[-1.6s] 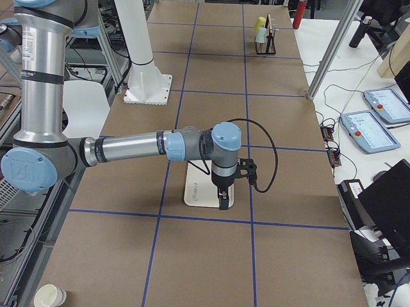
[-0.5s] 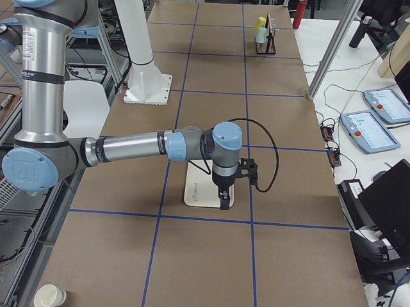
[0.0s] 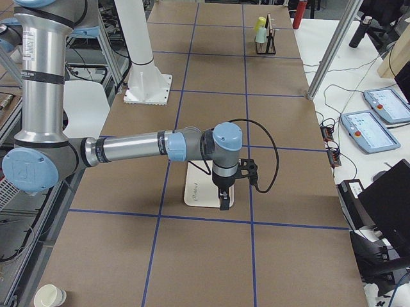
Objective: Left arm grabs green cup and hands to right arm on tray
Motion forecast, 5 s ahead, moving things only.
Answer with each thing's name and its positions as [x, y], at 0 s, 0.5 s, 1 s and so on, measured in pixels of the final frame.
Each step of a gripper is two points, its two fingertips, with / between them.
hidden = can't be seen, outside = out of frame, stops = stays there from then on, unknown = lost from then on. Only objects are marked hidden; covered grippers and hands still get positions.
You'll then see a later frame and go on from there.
robot's left gripper: outside outside outside [256, 6]/[253, 12] [260, 17]/[257, 22] [263, 26]/[258, 30] [263, 28]/[258, 31] stops

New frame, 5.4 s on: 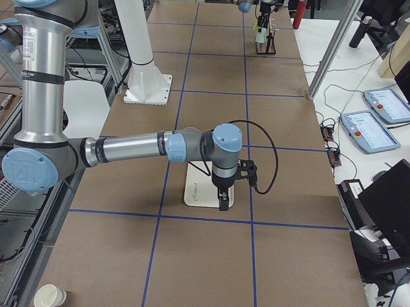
light green cup: [261, 35] [261, 35] [261, 35] [261, 34] [261, 28] [262, 21] [264, 18] [265, 21] [259, 27] [248, 31] [235, 35]
robot's left gripper: [264, 31]/[259, 33] [264, 31]/[259, 34] [263, 31]/[259, 34] [263, 31]/[260, 33] [265, 27]/[262, 29] [262, 20]/[259, 22] [265, 12]/[263, 14] [264, 18]/[264, 20] [258, 26]/[259, 24] [242, 32]/[244, 28] [232, 35]/[234, 31]
robot's right gripper: [220, 188]/[222, 209] [220, 188]/[222, 209] [220, 188]/[222, 209] [220, 187]/[223, 208] [220, 187]/[223, 208] [220, 187]/[222, 208] [223, 182]/[227, 203] [232, 157]/[234, 178] [234, 131]/[235, 152] [236, 108]/[236, 129] [238, 86]/[236, 106]

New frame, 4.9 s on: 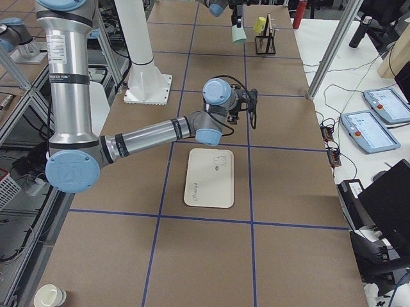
light green cup: [239, 35] [224, 37] [219, 34] [215, 31] [215, 26] [211, 28] [207, 31] [205, 32] stops
robot's left gripper: [235, 34]/[237, 30] [223, 36]/[225, 31] [216, 35]/[218, 28] [214, 30]/[217, 22] [214, 26]/[218, 17] [210, 28]/[214, 19] [206, 31]/[210, 22] [204, 32]/[208, 24] stops
robot's right gripper: [239, 92]/[237, 112] [235, 65]/[233, 85] [222, 46]/[222, 65] [213, 34]/[213, 52] [206, 27]/[206, 44] [205, 24]/[205, 41] [207, 23]/[207, 39] [208, 22]/[208, 38] [208, 22]/[208, 38] [208, 22]/[208, 38] [208, 26]/[208, 33]

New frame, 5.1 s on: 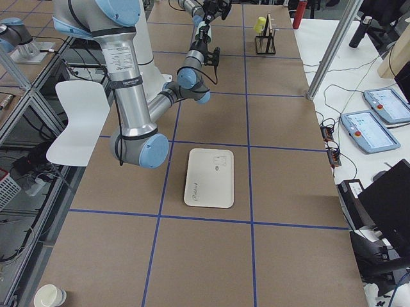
light green cup: [204, 33] [209, 37] [214, 42] [221, 48] [237, 65] [239, 83] [234, 103] [228, 123] [226, 140] [226, 154] [227, 165]
robot's left gripper: [203, 33]/[207, 25] [203, 33]/[207, 24] [204, 34]/[209, 21] [206, 37]/[211, 25] [210, 39]/[214, 29] [224, 38]/[228, 33] [239, 33]/[242, 31] [248, 23]/[247, 25] [248, 6]/[243, 12] outside/[238, 0] outside
robot's right gripper: [208, 26]/[208, 33] [208, 29]/[208, 32] [209, 32]/[209, 33] [222, 44]/[222, 45] [240, 63]/[239, 64] [246, 76]/[246, 77] [240, 98]/[240, 99] [230, 117]/[230, 118] [226, 134]/[226, 134] [227, 152]/[227, 152] [228, 160]/[228, 160]

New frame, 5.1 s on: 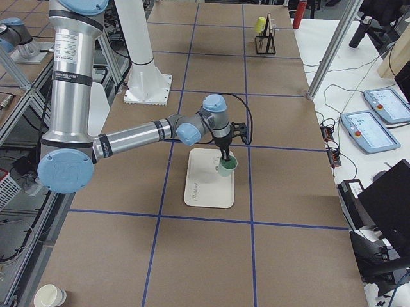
light green cup: [227, 166] [223, 167] [219, 168] [218, 169] hidden hidden hidden hidden [218, 169] hidden hidden
robot's right gripper: [228, 160]/[228, 161] [224, 159]/[224, 160] [221, 161]/[221, 163] [220, 155]/[220, 165] [223, 155]/[223, 172] [218, 172]/[222, 190] [207, 187]/[210, 208] [201, 191]/[203, 213] [202, 194]/[203, 216] stops

